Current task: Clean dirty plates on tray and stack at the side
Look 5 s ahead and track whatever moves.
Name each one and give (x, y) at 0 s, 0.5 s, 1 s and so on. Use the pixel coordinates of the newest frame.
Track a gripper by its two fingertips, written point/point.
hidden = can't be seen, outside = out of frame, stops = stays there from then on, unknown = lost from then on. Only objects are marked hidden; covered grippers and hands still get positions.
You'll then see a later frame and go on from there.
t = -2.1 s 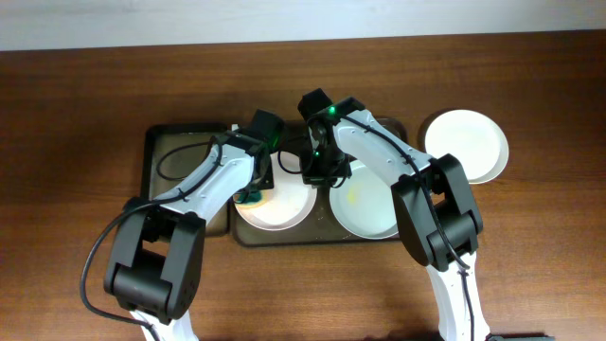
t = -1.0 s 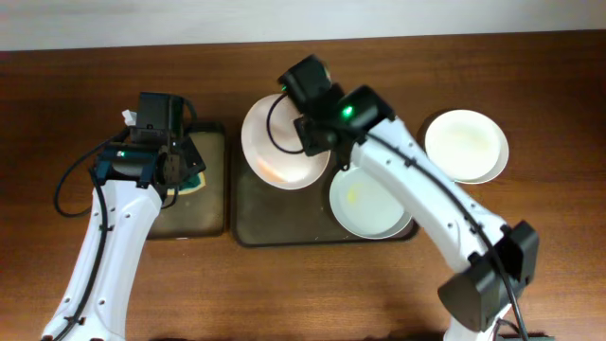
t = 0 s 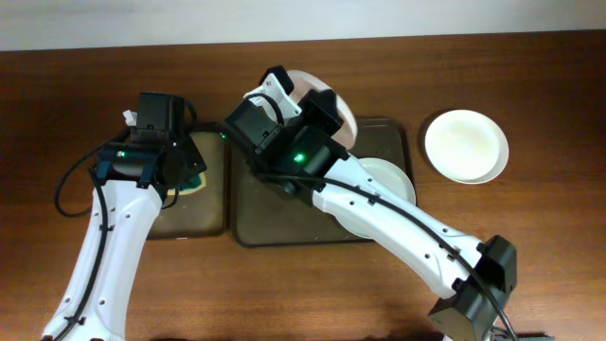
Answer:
pink plate: (313, 116) (342, 126) (474, 126) (467, 142) stops
pale blue plate: (372, 198) (372, 198) (372, 198) (372, 198) (372, 198) (372, 198) (370, 198) (359, 199) (348, 201) (343, 199) (339, 198)
green and yellow sponge: (190, 173) (189, 176) (189, 176) (189, 176) (189, 176) (189, 176) (189, 176) (189, 175) (189, 174) (198, 171) (209, 167)
robot's right gripper: (332, 96)/(332, 95) (388, 110)/(388, 110) (518, 141)/(518, 141) (468, 137)/(490, 150) (369, 163)/(404, 155) (377, 182)/(403, 175) (380, 182)/(408, 174) (380, 197)/(406, 190) (372, 203)/(400, 204) (372, 202)/(385, 204) (374, 209)/(382, 212)

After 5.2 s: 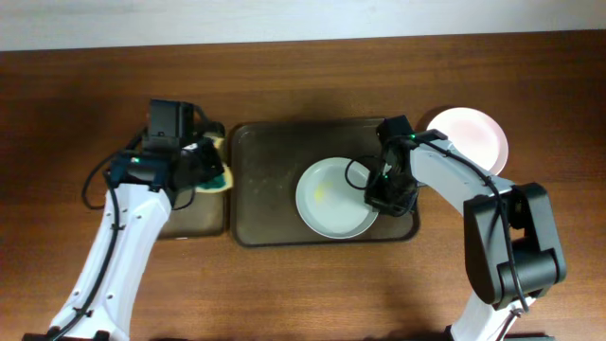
pale blue plate: (338, 197) (323, 194) (311, 192) stops
green and yellow sponge: (213, 166) (250, 178) (282, 189) (293, 190) (303, 191) (310, 192) hidden hidden hidden (310, 182) (309, 188)
robot's left gripper: (205, 163)/(205, 163) (272, 170)/(272, 170) (282, 181)/(283, 181) (307, 178)/(307, 178) (300, 190)/(321, 187) (313, 190)/(313, 190) (309, 188)/(309, 188) (273, 185)/(273, 185) (291, 165)/(291, 165) (312, 179)/(312, 179) (263, 185)/(263, 185)
robot's right gripper: (376, 210)/(377, 210) (348, 190)/(349, 190) (352, 196)/(357, 196) (354, 195)/(354, 195) (353, 195)/(354, 195) (354, 196)/(354, 196) (354, 196)/(354, 196) (350, 197)/(351, 197) (352, 198)/(353, 198) (354, 197)/(355, 197) (346, 198)/(346, 198)

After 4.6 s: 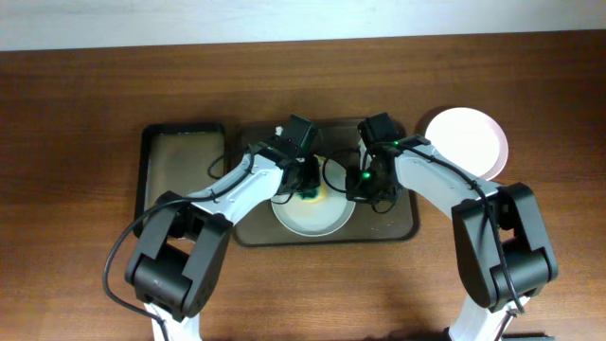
pale blue plate: (313, 196) (313, 196) (313, 196) (308, 196) (310, 181) (304, 181) (316, 164) (306, 151) (323, 146) (339, 142) (373, 131)
green and yellow sponge: (310, 182) (308, 189) (307, 196) (292, 199) (226, 173) (197, 179) (193, 180) stops
robot's left gripper: (303, 181)/(303, 181) (261, 181)/(261, 181) (302, 187)/(302, 187) (269, 196)/(269, 196) (217, 162)/(217, 162) (184, 175)/(189, 173) (168, 167)/(203, 153) (158, 159)/(201, 141) stops
robot's right gripper: (354, 197)/(354, 197) (349, 199)/(349, 199) (352, 197)/(352, 197) (350, 198)/(350, 198) (355, 184)/(355, 184) (336, 169)/(336, 169) (361, 146)/(361, 146) (331, 134)/(331, 134) (331, 117)/(331, 116) (359, 117)/(359, 117) (404, 119)/(404, 118)

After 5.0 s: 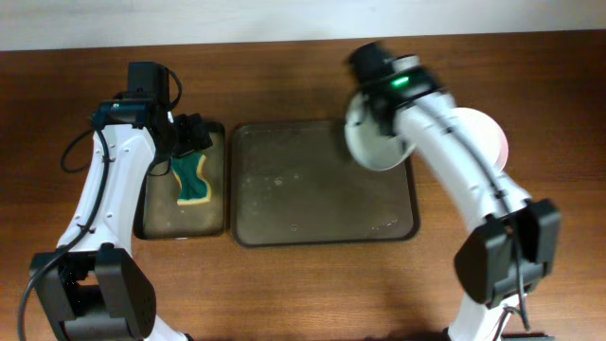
pale blue plate: (380, 129) (511, 128) (461, 139) (465, 144) stops
robot's right gripper: (418, 117)/(418, 117) (550, 157)/(550, 157) (487, 154)/(498, 162) (484, 146)/(509, 163) (468, 193)/(521, 217) (470, 226)/(526, 250) (435, 210)/(484, 208) (413, 209)/(458, 195) (428, 205)/(475, 205) (430, 207)/(481, 203) (430, 207)/(481, 203)

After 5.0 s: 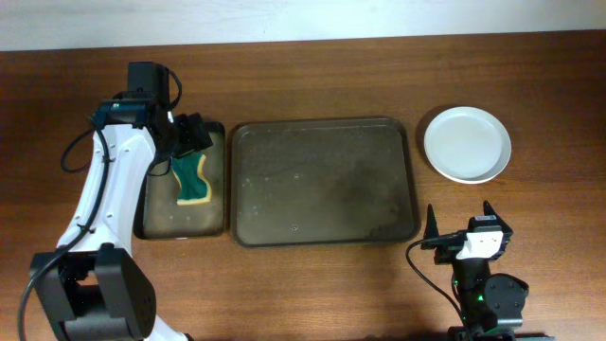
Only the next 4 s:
robot's left gripper: (158, 159)/(201, 141) (156, 159)/(200, 140) (169, 177)/(220, 186) (162, 198)/(216, 207) (153, 216)/(205, 215) (149, 218)/(201, 214) stops

